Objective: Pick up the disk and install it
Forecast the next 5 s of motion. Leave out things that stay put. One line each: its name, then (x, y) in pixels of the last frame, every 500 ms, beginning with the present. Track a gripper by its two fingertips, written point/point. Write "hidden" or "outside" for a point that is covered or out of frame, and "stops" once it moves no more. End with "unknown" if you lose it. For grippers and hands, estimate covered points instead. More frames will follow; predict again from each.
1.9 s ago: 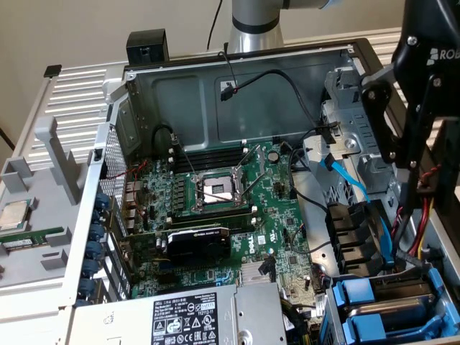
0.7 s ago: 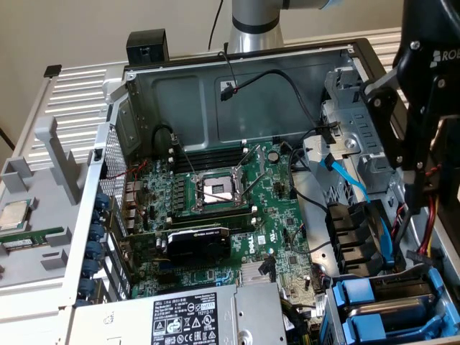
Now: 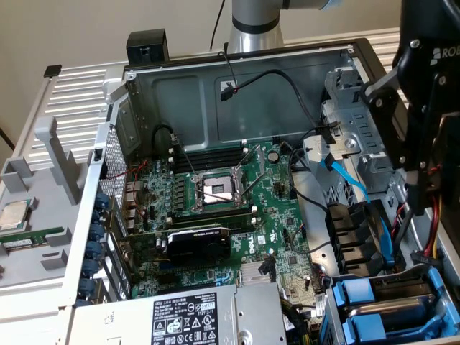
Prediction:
black two-finger gripper: (417, 213)/(450, 203) (419, 214)/(450, 202) (420, 215)/(450, 202) (420, 215)/(448, 201) (421, 216)/(448, 201) (422, 217)/(448, 201) (423, 217)/(448, 201) (419, 214)/(444, 198) (415, 211)/(440, 195) (411, 208)/(436, 192) (410, 208)/(435, 193)

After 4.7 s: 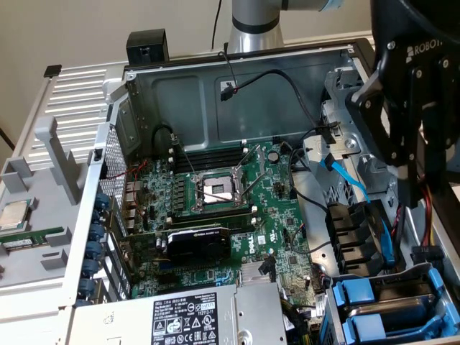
black two-finger gripper: (409, 206)/(435, 191) (410, 210)/(436, 195) (412, 213)/(437, 198) (414, 216)/(438, 201) (414, 219)/(438, 204) (411, 219)/(434, 205) (407, 219)/(431, 205) (407, 220)/(430, 206) stops

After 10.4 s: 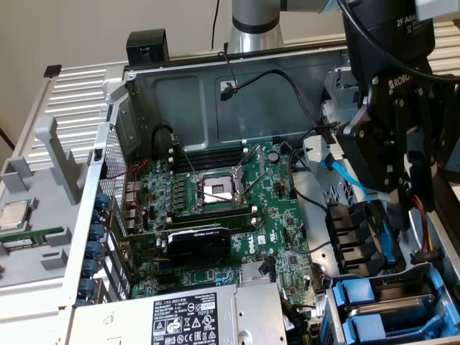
black two-finger gripper: (400, 229)/(426, 210) (402, 221)/(428, 203) (404, 215)/(429, 196) (405, 209)/(431, 190) (406, 203)/(432, 184) (408, 198)/(434, 178) (410, 193)/(437, 173) (415, 192)/(443, 171) (416, 195)/(445, 174) stops

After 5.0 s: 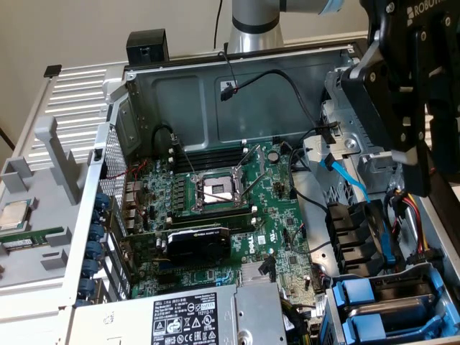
black two-finger gripper: (418, 196)/(446, 175) (417, 196)/(446, 174) (414, 195)/(444, 173) (409, 194)/(439, 170) (404, 189)/(433, 164) (400, 182)/(429, 157) (399, 179)/(426, 153) (399, 183)/(426, 156) (400, 188)/(427, 161) (397, 190)/(427, 164) (394, 193)/(426, 168)

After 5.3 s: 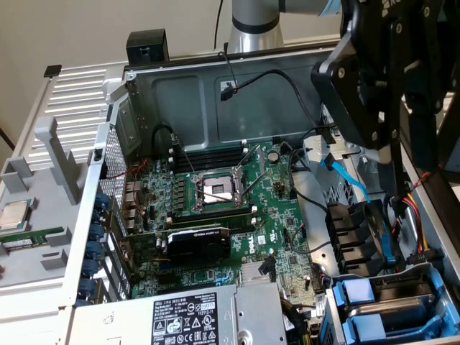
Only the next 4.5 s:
black two-finger gripper: (392, 194)/(425, 170) (387, 196)/(422, 174) (382, 198)/(419, 178) (377, 199)/(416, 182) (372, 201)/(413, 186) (371, 200)/(413, 188) (370, 200)/(414, 190) (371, 201)/(416, 190) (384, 202)/(430, 189) (392, 203)/(438, 190)

